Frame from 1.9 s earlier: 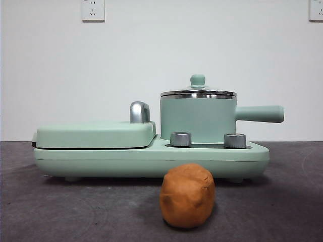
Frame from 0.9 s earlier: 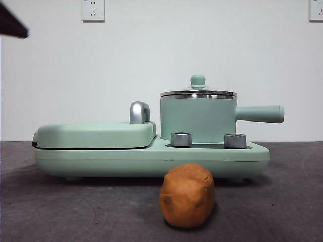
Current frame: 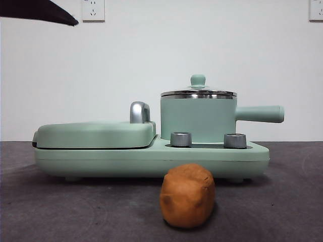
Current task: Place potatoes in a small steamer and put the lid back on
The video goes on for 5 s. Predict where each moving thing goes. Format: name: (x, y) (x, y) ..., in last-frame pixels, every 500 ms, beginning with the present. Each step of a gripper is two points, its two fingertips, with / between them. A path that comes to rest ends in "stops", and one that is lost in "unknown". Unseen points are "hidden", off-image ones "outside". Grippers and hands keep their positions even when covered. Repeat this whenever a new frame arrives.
glass lid with green knob: (198, 89) (198, 89) (198, 89) (198, 89) (198, 89) (198, 89) (197, 85) (179, 71) (144, 57) (112, 44) (103, 38)
left gripper: (74, 25)/(78, 22) (116, 28)/(120, 26) (158, 40)/(184, 22) (178, 61)/(209, 50) (185, 78)/(215, 73) (189, 86)/(213, 84) (190, 81)/(205, 79) (171, 64)/(187, 62) (137, 49)/(153, 48) (105, 34)/(122, 34) (95, 27)/(113, 28)
right gripper: outside outside outside outside outside outside outside (283, 0)/(307, 15) (229, 28)/(272, 51) (179, 98)/(238, 118) (156, 157)/(219, 170)

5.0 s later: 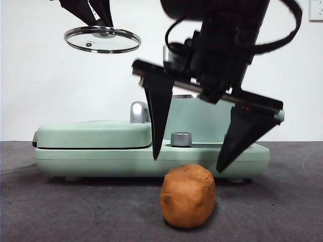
glass lid with green knob: (102, 38) (102, 38) (102, 38) (101, 39) (93, 39) (91, 41) (91, 42) (91, 42) (91, 42) (105, 41) (120, 39)
orange-brown potato: (187, 196) (187, 196) (191, 198) (176, 133) (175, 39) (182, 68) (201, 98) hidden hidden hidden hidden
left gripper: (94, 27)/(113, 28) (94, 27)/(113, 28) (94, 27)/(113, 28) (93, 27)/(111, 28) (85, 28)/(103, 29) (84, 29)/(102, 31) (83, 29)/(102, 31) (83, 29)/(102, 31) (84, 29)/(102, 31) (97, 26)/(116, 28) (112, 22)/(131, 24)
right gripper: (155, 159)/(219, 172) (157, 184)/(223, 193) (162, 200)/(218, 199) (151, 135)/(196, 136) (155, 41)/(189, 48) (167, 70)/(194, 70) (187, 100)/(211, 100) (190, 109)/(209, 108) (188, 108)/(208, 108) (187, 78)/(222, 83) (196, 39)/(235, 50)

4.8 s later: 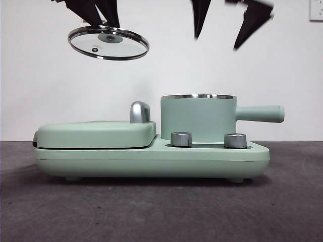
glass lid with green knob: (108, 42) (140, 33) (182, 47) (197, 72) (198, 82) (198, 88) stops
left gripper: (101, 26)/(120, 28) (130, 16)/(149, 17) (172, 36)/(190, 35) (189, 65)/(205, 63) (190, 77)/(206, 76) (190, 84)/(206, 83) (190, 84)/(206, 83) (188, 82)/(208, 80) (178, 67)/(204, 63) outside outside

